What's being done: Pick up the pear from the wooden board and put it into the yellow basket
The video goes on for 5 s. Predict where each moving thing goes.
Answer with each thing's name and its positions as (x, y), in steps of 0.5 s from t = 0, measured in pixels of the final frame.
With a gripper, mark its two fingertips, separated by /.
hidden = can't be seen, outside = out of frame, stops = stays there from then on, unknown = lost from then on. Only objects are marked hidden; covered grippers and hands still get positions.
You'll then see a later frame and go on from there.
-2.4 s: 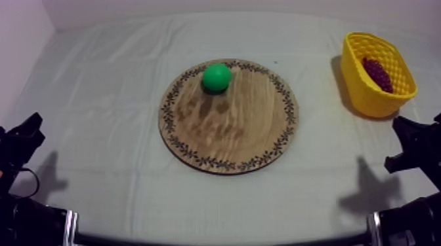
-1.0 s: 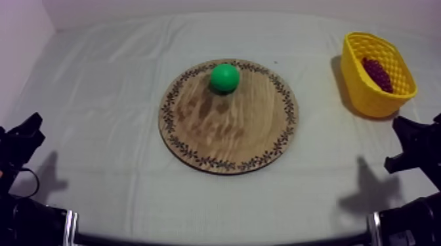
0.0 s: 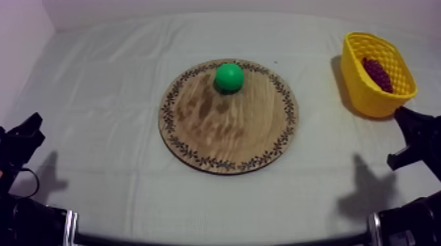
robot's right gripper: (400, 114)/(400, 114) (399, 69)/(399, 69) (349, 20)/(349, 20) outside (242, 3)/(243, 3) (223, 7)/(224, 7) (226, 9)/(227, 9) (219, 17)/(235, 11) (210, 35)/(252, 18) (213, 49)/(256, 32) (211, 72)/(249, 54)

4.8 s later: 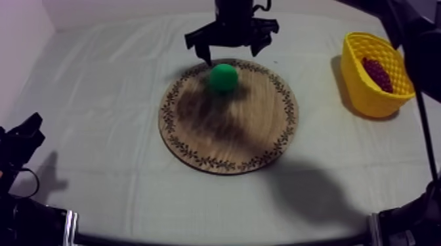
green round fruit: (223, 78) (224, 79) (226, 79) (228, 74) (247, 53) (305, 26) (370, 26) (392, 44) (389, 63) (383, 74) (376, 84)
robot's right gripper: (213, 64)/(253, 46) (208, 79)/(244, 61) (206, 85)/(239, 68) (216, 80)/(241, 68) (230, 57)/(257, 45) (288, 25)/(317, 15) (358, 23)/(386, 18) (390, 55)/(415, 53) (370, 64)/(398, 60) (367, 53)/(399, 50) (388, 58)/(417, 55)

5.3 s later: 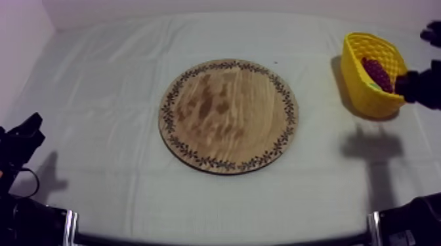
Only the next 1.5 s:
robot's right gripper: (398, 85)/(424, 81) (398, 121)/(412, 117) (403, 123)/(404, 123) (403, 123)/(403, 122)

